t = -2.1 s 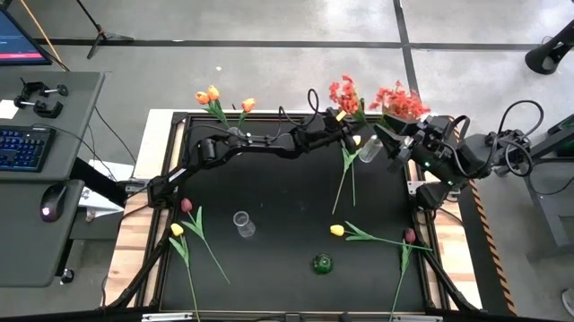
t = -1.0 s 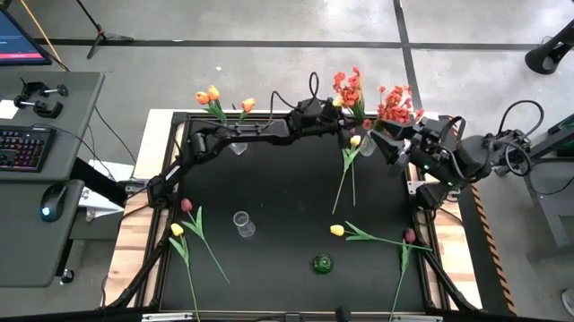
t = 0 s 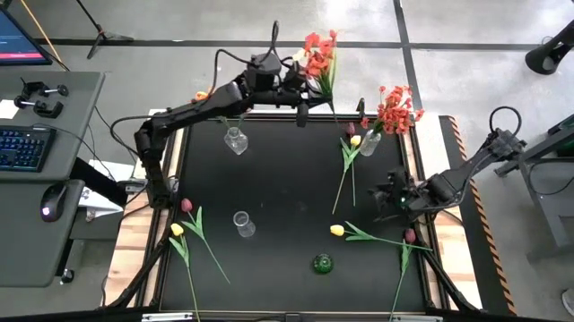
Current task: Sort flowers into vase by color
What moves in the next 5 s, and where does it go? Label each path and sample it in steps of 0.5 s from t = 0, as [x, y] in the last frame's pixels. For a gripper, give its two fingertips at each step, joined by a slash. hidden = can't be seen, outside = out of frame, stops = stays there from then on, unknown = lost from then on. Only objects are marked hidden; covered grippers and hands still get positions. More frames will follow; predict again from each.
red flower bunch: [322, 65] [327, 77] [326, 82] [311, 66] [302, 56] stops
left gripper: [332, 97]/[332, 100] [335, 112]/[334, 116] [333, 115]/[332, 118] [323, 97]/[322, 101] [317, 86]/[317, 90] stops
right gripper: [373, 219]/[370, 192] [364, 195]/[367, 172] [358, 171]/[364, 152] [355, 158]/[362, 140] [358, 158]/[365, 139] [361, 164]/[369, 145] [362, 164]/[371, 147] [366, 161]/[371, 147] [367, 160]/[365, 148] [363, 160]/[360, 150] [369, 159]/[366, 145]

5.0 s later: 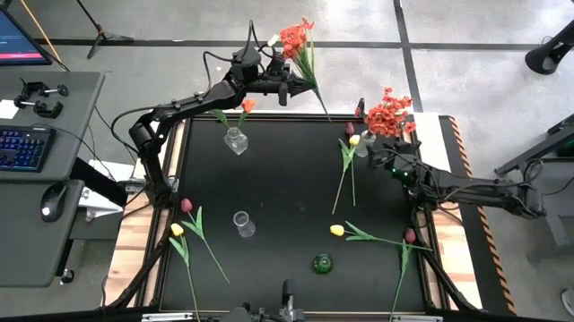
red flower bunch: [301, 54] [301, 54] [301, 54] [301, 54] [302, 56] [303, 57] [306, 55] [315, 63] [323, 75] [324, 79] [319, 76]
red flower bunch: [386, 118] [386, 118] [386, 118] [386, 118] [385, 119] [389, 118] [382, 103] [381, 94] [370, 95] [362, 96] [361, 96]
clear glass vase: [366, 143] [366, 143] [366, 143] [366, 143] [366, 143] [365, 139] [354, 143] [349, 140] [343, 141] stops
left gripper: [317, 85]/[317, 89] [317, 85]/[317, 89] [317, 85]/[317, 89] [317, 85]/[316, 89] [317, 87]/[316, 91] [317, 89]/[316, 92] [325, 86]/[325, 90] [336, 93]/[336, 97] [339, 101]/[338, 105] [336, 103]/[335, 107] [332, 103]/[331, 107]
right gripper: [369, 159]/[366, 145] [365, 152]/[372, 142] [362, 151]/[375, 140] [358, 153]/[370, 137] [355, 152]/[367, 135] [355, 147]/[369, 132] [345, 145]/[360, 133] [340, 142]/[356, 132] [335, 144]/[351, 133] stops

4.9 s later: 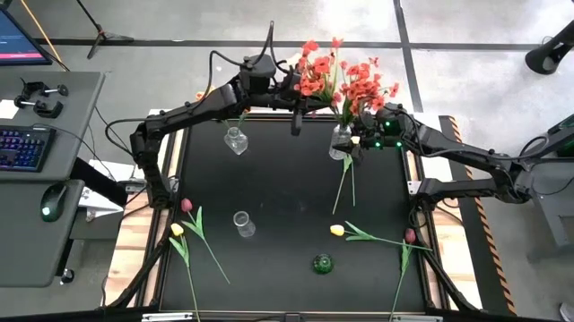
red flower bunch: [321, 77] [311, 75] [317, 76] [321, 77] [325, 80] [330, 82] [334, 89] [339, 93] [345, 89] [349, 85] [352, 83]
red flower bunch: [361, 96] [361, 96] [362, 95] [363, 95] [364, 95] [365, 93] [368, 92] [370, 91] [373, 89] stops
clear glass vase: [340, 141] [340, 140] [339, 139] [339, 139] [339, 139] [338, 137] [338, 136] [337, 135] [337, 132] [338, 130] [339, 128]
left gripper: [334, 102]/[333, 106] [325, 107]/[325, 111] [331, 104]/[330, 108] [334, 101]/[333, 104] [336, 102]/[335, 106] [339, 104]/[338, 107] [341, 109]/[341, 114] [342, 111]/[341, 119] [336, 102]/[335, 119] [339, 99]/[339, 117] [344, 97]/[344, 115]
right gripper: [333, 147]/[348, 134] [332, 145]/[348, 133] [332, 144]/[348, 132] [332, 143]/[348, 131] [332, 143]/[348, 131] [331, 142]/[347, 130] [330, 141]/[347, 129] [329, 139]/[346, 127] [329, 136]/[346, 125] [330, 133]/[347, 122] [330, 131]/[347, 121]

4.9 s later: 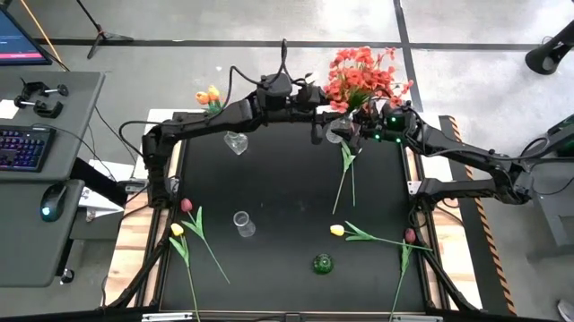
red flower bunch: [352, 83] [352, 83] [352, 82] [354, 82] [349, 83] [357, 94] [374, 97] [379, 99] [372, 101] stops
red flower bunch: [376, 87] [376, 86] [376, 85] [376, 84] [375, 87] [376, 95] [390, 97] [393, 98] [387, 100] stops
clear glass vase: [339, 128] [339, 127] [339, 127] [340, 127] [340, 129] [354, 133] [370, 132] [375, 131] [370, 132] [368, 132] [364, 132]
left gripper: [343, 98]/[343, 115] [346, 96]/[346, 113] [349, 100]/[349, 105] [352, 102]/[352, 108] [337, 100]/[339, 111] [316, 96]/[320, 109] [311, 94]/[314, 108] [307, 89]/[310, 102] [301, 84]/[306, 97] stops
right gripper: [330, 131]/[347, 121] [330, 131]/[347, 120] [330, 131]/[347, 120] [331, 131]/[348, 120] [331, 132]/[348, 122] [347, 140]/[361, 128] [361, 141]/[375, 128] [363, 142]/[378, 128] [357, 146]/[373, 129] [354, 146]/[371, 129] [351, 146]/[367, 128]

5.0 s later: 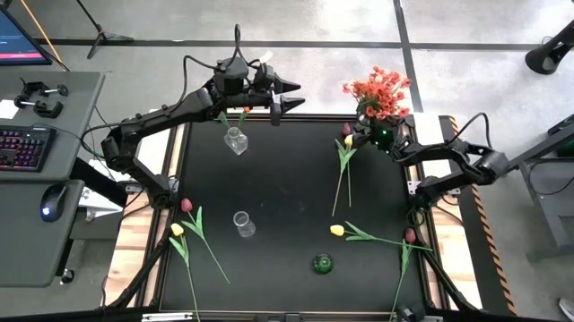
left gripper: [301, 87]/[306, 100] [301, 87]/[306, 100] [301, 87]/[306, 100] [301, 86]/[305, 100] [300, 85]/[304, 99] [298, 100]/[301, 114] [296, 115]/[297, 130] [294, 131]/[294, 145] [270, 140]/[268, 155] [242, 139]/[237, 157] [230, 136]/[225, 156]
right gripper: [351, 146]/[367, 128] [351, 146]/[367, 128] [352, 147]/[367, 129] [358, 151]/[364, 127] [367, 157]/[369, 131] [358, 164]/[359, 141] [348, 171]/[350, 151] [339, 177]/[341, 161] [334, 176]/[342, 172] [337, 173]/[342, 172] [331, 170]/[335, 168]

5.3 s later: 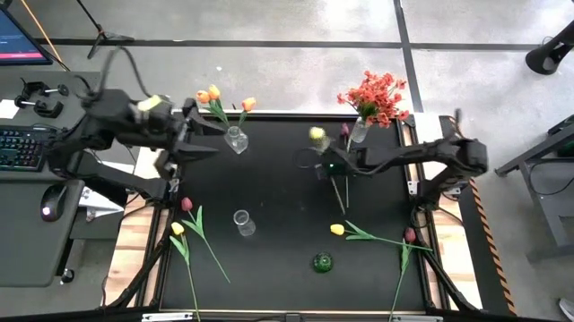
yellow tulip: [326, 164] [280, 153] [239, 162] [228, 168] [224, 172] [233, 184] [239, 194] stops
left gripper: [226, 131]/[220, 151] [218, 111]/[213, 132] [217, 106]/[212, 127] [216, 110]/[211, 130] [217, 111]/[211, 132] [211, 109]/[205, 131] [205, 107]/[198, 130] stops
right gripper: [326, 168]/[328, 165] [280, 169]/[281, 165] [242, 177]/[243, 174] [232, 185]/[232, 182] [229, 191]/[229, 188] [242, 195]/[240, 185] [281, 202]/[277, 187] [338, 219]/[337, 204] [371, 243]/[371, 230] [370, 240]/[370, 234] [370, 238]/[370, 234]

